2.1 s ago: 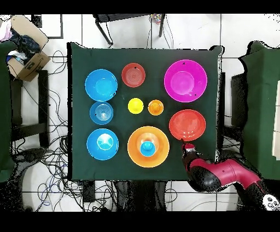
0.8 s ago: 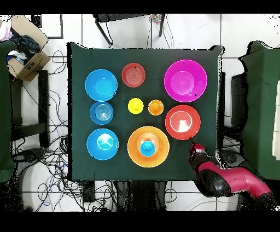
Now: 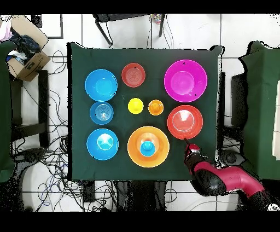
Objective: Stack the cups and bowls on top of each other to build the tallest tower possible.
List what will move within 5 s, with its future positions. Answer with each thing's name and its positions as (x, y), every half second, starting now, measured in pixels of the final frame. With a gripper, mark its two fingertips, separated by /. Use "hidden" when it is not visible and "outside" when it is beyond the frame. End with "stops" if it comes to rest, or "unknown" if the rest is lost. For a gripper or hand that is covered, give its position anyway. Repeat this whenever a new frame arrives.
large red bowl: (185, 122) (189, 124) (192, 126) stops
gripper: (182, 147)/(184, 141) (178, 146)/(179, 140) (177, 145)/(178, 138) (181, 144)/(183, 138) (183, 143)/(186, 136) (184, 144)/(187, 137) (185, 145)/(188, 139) (186, 144)/(190, 138) (185, 143)/(189, 137) (185, 142)/(189, 136) (184, 141)/(188, 135)

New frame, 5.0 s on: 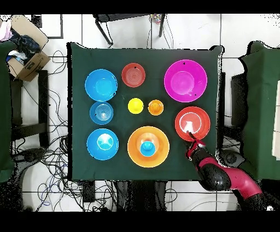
large red bowl: (192, 124) (192, 124) (193, 123) (195, 124) (194, 127) (189, 133) (195, 140) (194, 146) (183, 149) (174, 149) (170, 147)
gripper: (184, 141)/(188, 135) (184, 139)/(187, 133) (187, 137)/(187, 137) (190, 137)/(190, 137) (186, 140)/(186, 140) (179, 146)/(179, 146) (188, 154)/(188, 154) (186, 159)/(186, 159) (172, 162)/(172, 162) (161, 161)/(161, 161) (155, 158)/(155, 158)

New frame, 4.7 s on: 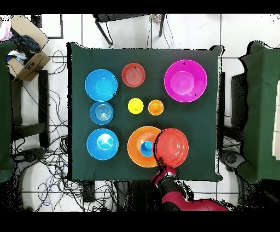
large red bowl: (172, 148) (168, 146) (167, 146) (165, 146) (160, 148) (158, 149) (157, 151) (157, 152) (158, 151) (157, 150) (156, 149)
gripper: (158, 160)/(158, 160) (153, 156)/(153, 156) (152, 156)/(152, 156) (149, 156)/(149, 156) (143, 155)/(143, 155) (142, 157)/(142, 157) (142, 159)/(142, 159) (142, 159)/(142, 159) (142, 159)/(142, 159) (142, 156)/(142, 156) (141, 154)/(141, 154)

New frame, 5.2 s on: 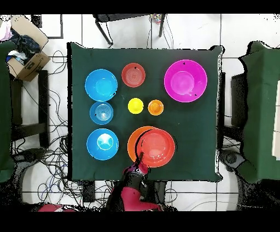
large red bowl: (156, 148) (154, 147) (152, 144) (151, 143) (152, 143) (152, 146) (152, 148) (152, 149) stops
gripper: (140, 154)/(140, 154) (139, 152)/(139, 152) (136, 149)/(136, 149) (135, 148)/(135, 148) (136, 148)/(136, 148) (137, 152)/(137, 152) (137, 153)/(137, 153) (138, 155)/(138, 155) stops

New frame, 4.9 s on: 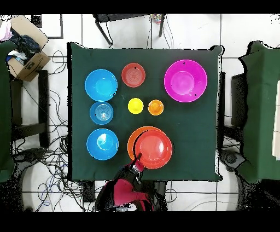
large red bowl: (154, 149) (153, 148) (153, 148) (154, 148) (156, 148) (156, 148) (154, 148) (151, 149) (149, 149) (149, 148) (147, 147)
gripper: (139, 155)/(139, 155) (139, 154)/(139, 154) (139, 153)/(139, 153) (139, 153)/(139, 153) (141, 153)/(141, 153) (141, 154)/(141, 154) (139, 153)/(139, 153) (135, 154)/(135, 154) (134, 154)/(134, 154) stops

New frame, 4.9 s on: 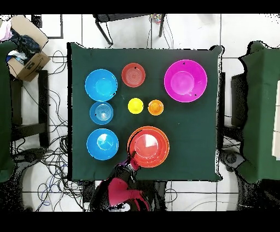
gripper: (133, 153)/(133, 153) (131, 153)/(131, 153) (133, 155)/(133, 155) (134, 157)/(134, 157) (135, 157)/(135, 157) (135, 157)/(136, 157) (133, 158)/(139, 155) (134, 158)/(140, 155) (134, 156)/(140, 154) (131, 155)/(138, 152) (129, 157)/(135, 154)

